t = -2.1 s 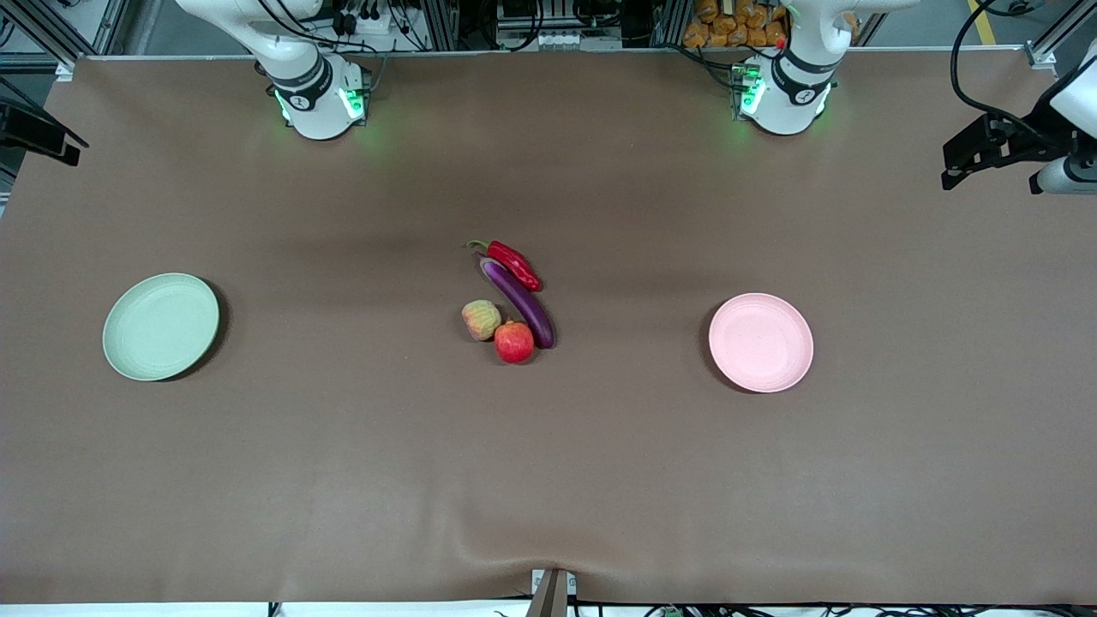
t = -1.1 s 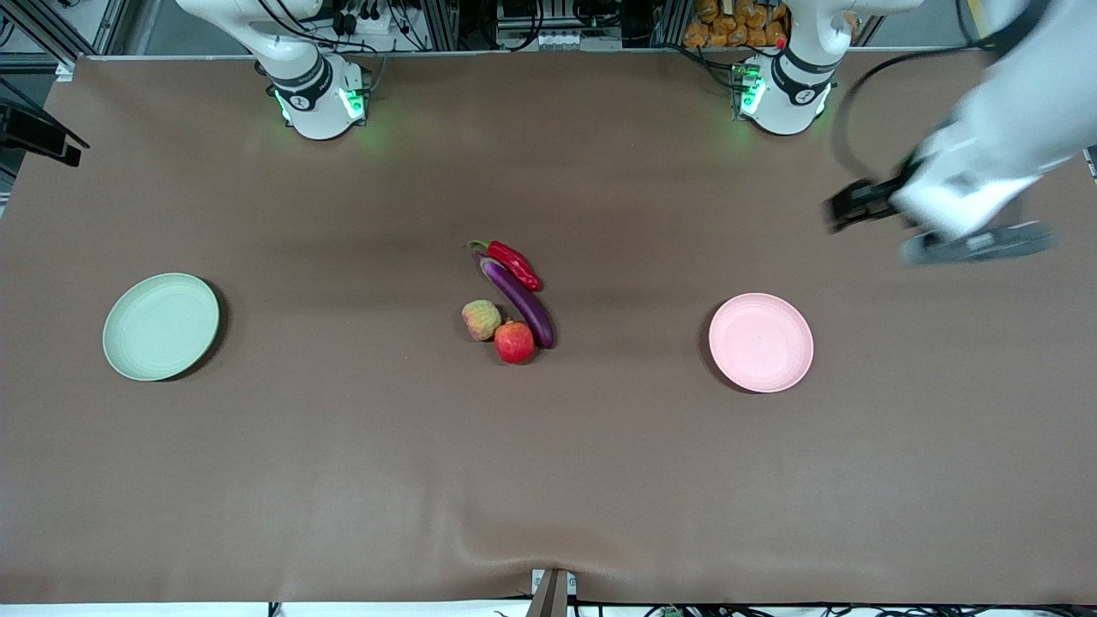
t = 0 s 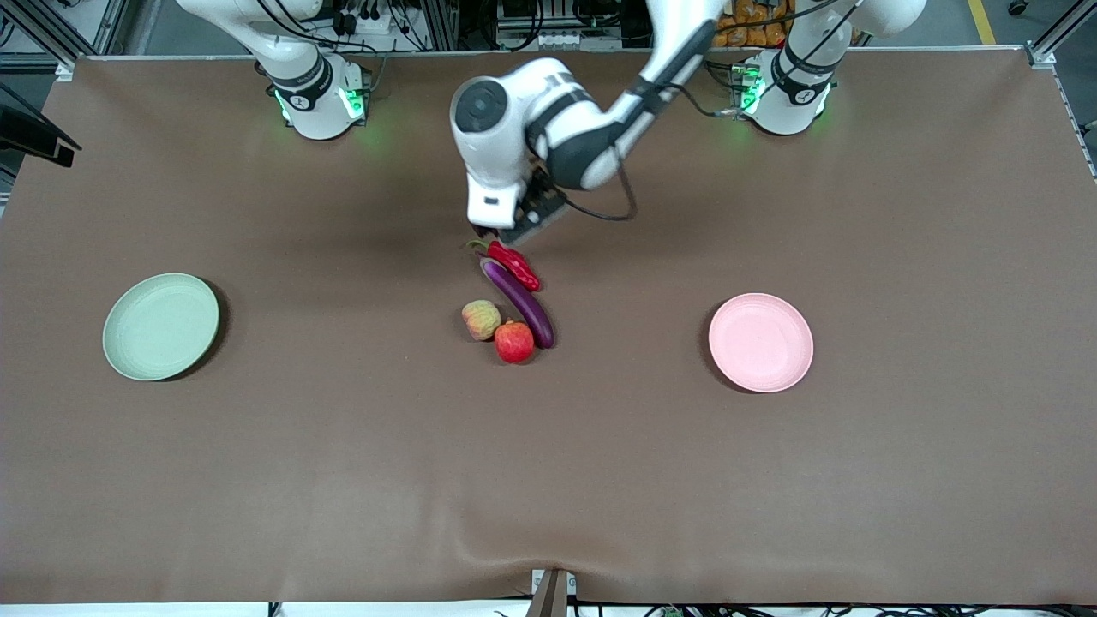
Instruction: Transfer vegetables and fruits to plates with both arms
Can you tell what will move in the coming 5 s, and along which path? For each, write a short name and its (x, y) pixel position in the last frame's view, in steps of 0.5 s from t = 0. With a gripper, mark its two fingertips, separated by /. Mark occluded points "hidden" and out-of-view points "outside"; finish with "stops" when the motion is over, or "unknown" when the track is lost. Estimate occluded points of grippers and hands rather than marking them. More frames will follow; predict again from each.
red chili pepper: (511, 264) (511, 264) (511, 264) (511, 264) (508, 267) (510, 256) (537, 241) (616, 279) (723, 350) (772, 341) (782, 340)
robot's left gripper: (495, 233)/(533, 205) (465, 259)/(490, 227) (460, 261)/(484, 231) (464, 262)/(486, 234) (471, 250)/(474, 246) (477, 237)/(479, 234) (494, 199)/(496, 196) (585, 255)/(588, 251) (677, 302)/(680, 299) (749, 293)/(753, 290) (756, 298)/(759, 296)
robot's right gripper: outside/(70, 159) outside/(70, 159) outside/(70, 159) outside/(72, 161) (0, 152)/(72, 161) outside/(71, 162) (23, 167)/(93, 174) (101, 227)/(165, 229) (185, 305)/(241, 305) (323, 330)/(374, 334) (410, 335)/(458, 330)

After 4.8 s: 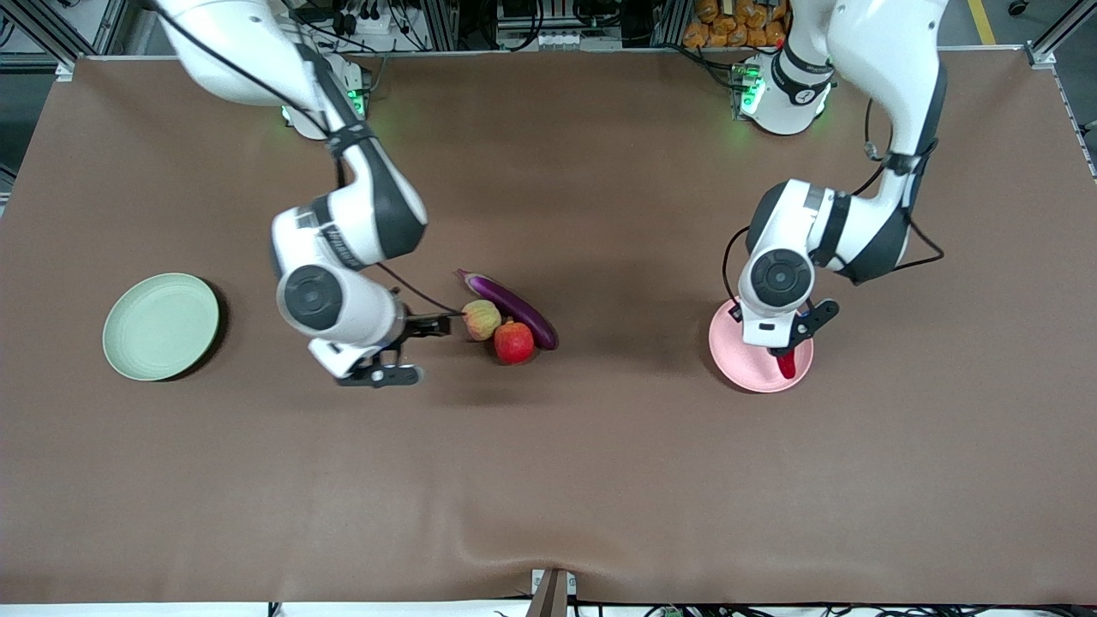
yellow-green round fruit: (482, 319) (482, 319) (482, 319) (482, 319) hidden hidden (205, 284) (176, 291) (161, 296) stops
robot's left gripper: (757, 298)/(760, 296) (762, 304)/(777, 294) (746, 329)/(792, 302) (744, 344)/(799, 326) (695, 342)/(751, 330) (627, 334)/(674, 311) (533, 311)/(568, 278) (496, 301)/(517, 264) (484, 297)/(506, 264) (482, 302)/(504, 270) (484, 292)/(492, 279)
robot's right gripper: (391, 333)/(441, 331) (433, 332)/(480, 321) (451, 325)/(494, 311) (457, 321)/(500, 307) (454, 329)/(484, 319) (337, 303)/(373, 295) (177, 280)/(210, 273) (130, 289)/(160, 283) (125, 285)/(165, 274) (138, 277)/(177, 270) (199, 270)/(238, 273)

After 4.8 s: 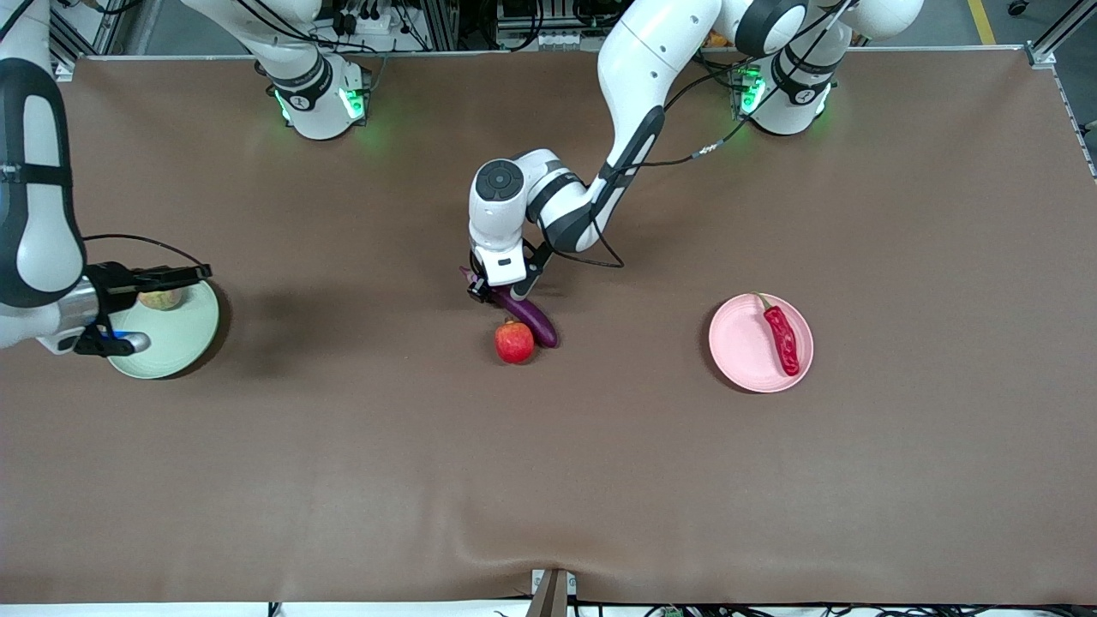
purple eggplant: (518, 307) (539, 284) (576, 280) (659, 326) (721, 348) (750, 354) (750, 350) (760, 350) stops
red pomegranate: (514, 341) (514, 341) (514, 341) (514, 341) (515, 342) (517, 345) (524, 344) (524, 345) (514, 348) (495, 348) (479, 349)
robot's left gripper: (482, 299)/(497, 278) (492, 274)/(501, 261) (534, 250)/(545, 237) (632, 278)/(649, 270) (703, 303)/(720, 297) (727, 315)/(743, 309) (725, 312)/(741, 306) (723, 323)/(752, 312) (714, 333)/(758, 316) (732, 344)/(782, 326) (854, 307)/(917, 296)
robot's right gripper: (168, 270)/(207, 269) (239, 268)/(277, 277) (319, 276)/(361, 292) (386, 305)/(427, 323) (469, 324)/(511, 335) (480, 337)/(523, 345) (499, 335)/(541, 344) (509, 337)/(546, 344) (478, 336)/(508, 344) (475, 331)/(495, 336) (456, 334)/(502, 340)

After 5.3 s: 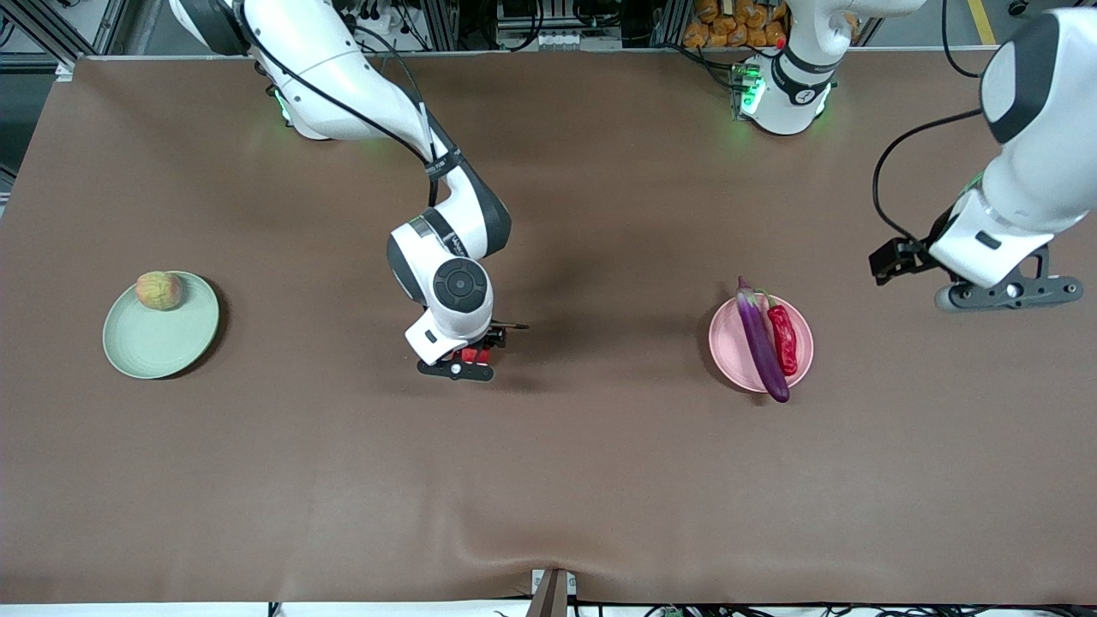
red pomegranate: (475, 351) (455, 353) (318, 329) (207, 305) (168, 319) (146, 339) stops
robot's left gripper: (882, 280)/(949, 275) (916, 232)/(989, 236) (909, 180)/(987, 187) (944, 158)/(1025, 161) (942, 173)/(1023, 175) (943, 171)/(1024, 172) (939, 176)/(1019, 178) stops
robot's right gripper: (440, 339)/(485, 345) (435, 345)/(473, 349) (298, 325)/(342, 327) (178, 306)/(217, 299) (152, 303)/(196, 293) (150, 322)/(197, 306) (93, 322)/(152, 299) (70, 265)/(138, 239) (64, 207)/(134, 200) (49, 193)/(119, 188) (35, 186)/(107, 181)

